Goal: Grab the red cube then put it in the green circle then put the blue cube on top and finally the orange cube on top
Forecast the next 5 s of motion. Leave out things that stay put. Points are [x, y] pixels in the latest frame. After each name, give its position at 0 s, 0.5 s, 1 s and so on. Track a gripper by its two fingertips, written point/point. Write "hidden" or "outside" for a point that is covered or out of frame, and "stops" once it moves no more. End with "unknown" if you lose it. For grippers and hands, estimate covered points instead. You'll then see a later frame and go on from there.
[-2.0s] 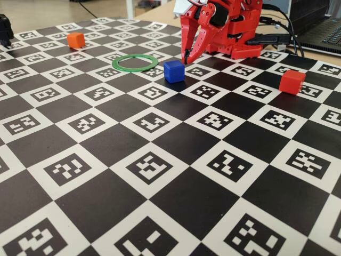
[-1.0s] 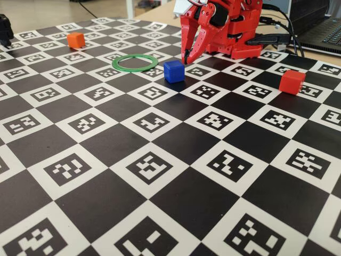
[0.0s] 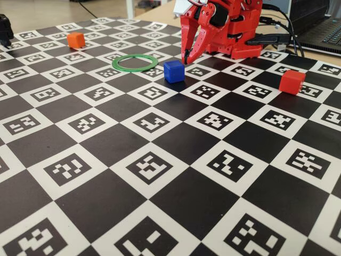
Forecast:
red robot gripper: [184, 64]/[188, 63] [184, 64]/[188, 63] [184, 64]/[187, 63] [183, 64]/[186, 63] [183, 63]/[186, 63] outside outside outside outside [262, 54]/[306, 63] [273, 66]/[315, 77]

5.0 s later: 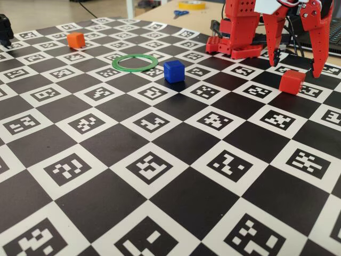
red cube: [292, 82] [292, 82] [292, 82] [288, 81] [280, 72] [252, 43] [215, 8] [163, 4] [144, 20] [139, 38] [136, 50]
red robot gripper: [273, 66]/[315, 77] [275, 78]/[315, 89] [276, 82]/[311, 93] [276, 82]/[300, 91] [269, 73]/[292, 83] [242, 43]/[261, 54] [207, 10]/[220, 18] [164, 9]/[161, 14] [151, 23]/[134, 27] [146, 41]/[130, 45] [143, 53]/[128, 57]

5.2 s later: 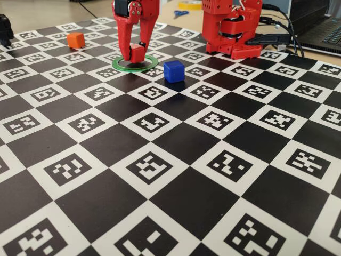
red robot gripper: [143, 56]/[127, 60] [143, 57]/[128, 61] [144, 57]/[128, 62] [145, 58]/[125, 64] [146, 54]/[121, 60] [146, 36]/[116, 38] [145, 21]/[112, 19] outside outside [188, 37]/[152, 40] [187, 63]/[153, 68]

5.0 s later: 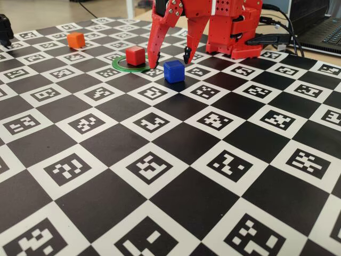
blue cube: [174, 71] [174, 71] [175, 71] [175, 63] [172, 49] [159, 22] [145, 12] [132, 14] [131, 26] [133, 34] [134, 37]
red robot gripper: [187, 63]/[153, 68] [186, 69]/[157, 75] [185, 73]/[161, 80] [184, 65]/[163, 71] [181, 51]/[159, 57] [169, 25]/[147, 30] [153, 15]/[134, 20] [139, 16]/[122, 21] [139, 28]/[122, 33] [141, 36]/[123, 42] [141, 39]/[122, 45]

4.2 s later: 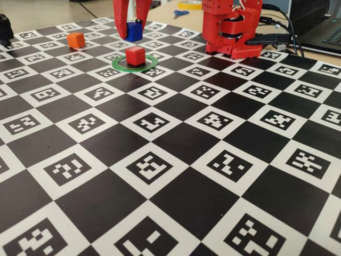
blue cube: [133, 32] [133, 35] [134, 38] [135, 41] stops
red robot gripper: [140, 34]/[124, 39] [141, 37]/[123, 43] [142, 40]/[121, 46] [142, 43]/[120, 50] [148, 34]/[118, 40] outside outside outside outside [88, 21]/[61, 23] [86, 35]/[61, 39]

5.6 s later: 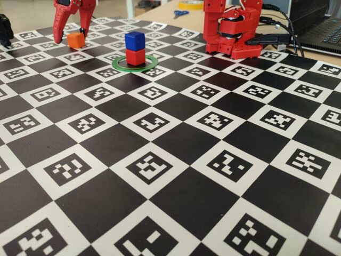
orange cube: [76, 41] [76, 41] [76, 41] [77, 40] [81, 35] [82, 20] [82, 6] hidden hidden [132, 0] [134, 6]
red robot gripper: [84, 39]/[57, 43] [81, 39]/[55, 44] [81, 39]/[67, 44] [82, 39]/[68, 44] [85, 35]/[72, 40] [87, 18]/[72, 23] [87, 4]/[71, 9] outside outside outside [142, 9]/[124, 14]

